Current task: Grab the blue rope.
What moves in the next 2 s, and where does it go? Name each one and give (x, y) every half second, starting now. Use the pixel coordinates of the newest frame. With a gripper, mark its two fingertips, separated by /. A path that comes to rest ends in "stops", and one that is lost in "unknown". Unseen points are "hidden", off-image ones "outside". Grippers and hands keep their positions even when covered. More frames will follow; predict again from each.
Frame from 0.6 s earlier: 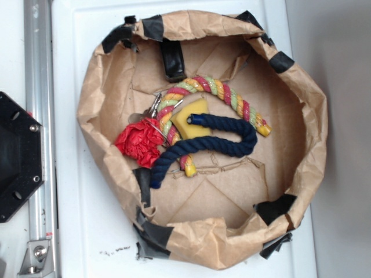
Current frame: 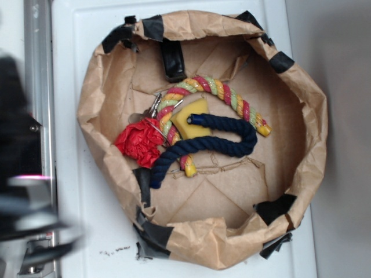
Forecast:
dark blue rope: (206, 144) (206, 144) (206, 144) (216, 145) (243, 145)
black robot gripper: outside (208, 107)/(209, 159) (198, 126)/(196, 161) (206, 137)/(206, 153) (235, 134)/(235, 154)

